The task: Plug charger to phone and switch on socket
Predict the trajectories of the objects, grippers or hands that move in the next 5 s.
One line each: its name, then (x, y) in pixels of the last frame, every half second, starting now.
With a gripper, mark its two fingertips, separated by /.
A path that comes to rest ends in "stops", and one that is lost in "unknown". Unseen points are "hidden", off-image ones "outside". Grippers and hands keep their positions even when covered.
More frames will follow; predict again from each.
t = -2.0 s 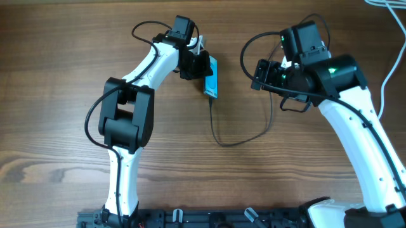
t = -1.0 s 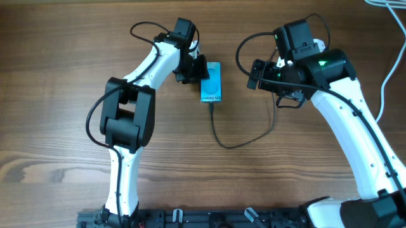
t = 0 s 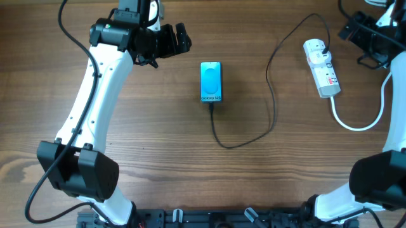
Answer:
robot's right gripper: (345, 30)/(375, 49) (341, 63)/(365, 82) (336, 64)/(357, 84) (333, 66)/(354, 86) (331, 64)/(351, 84) (330, 66)/(349, 86) (329, 72)/(349, 93) (356, 68)/(383, 96) (324, 128)/(356, 152) (322, 126)/(353, 150) (312, 98)/(342, 110)

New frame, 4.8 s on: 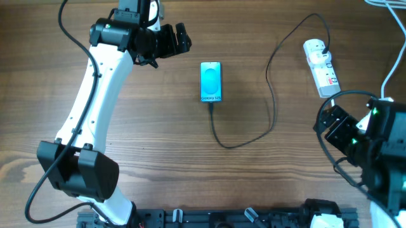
robot's left gripper: (160, 52)/(190, 44) (160, 52)/(190, 44) (160, 52)/(190, 44) (160, 52)/(190, 44) (160, 52)/(190, 44) (160, 52)/(190, 43) (160, 52)/(190, 44) (160, 52)/(190, 44) (155, 70)/(186, 64) (116, 111)/(148, 103) (120, 128)/(150, 122)
robot's right gripper: (321, 113)/(350, 136) (291, 109)/(323, 105) (283, 122)/(318, 110) (286, 118)/(322, 109) (290, 118)/(326, 114) stops

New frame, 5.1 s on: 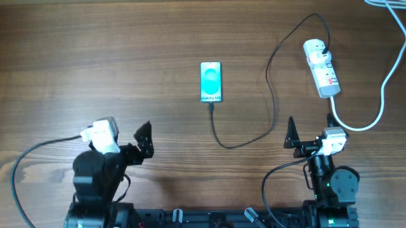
robot's left gripper: (118, 128)/(149, 124) (121, 124)/(153, 129) (117, 115)/(149, 120) (105, 122)/(139, 121) (103, 122)/(138, 121) (96, 124)/(130, 119) (97, 124)/(131, 119) (98, 123)/(132, 120) stops

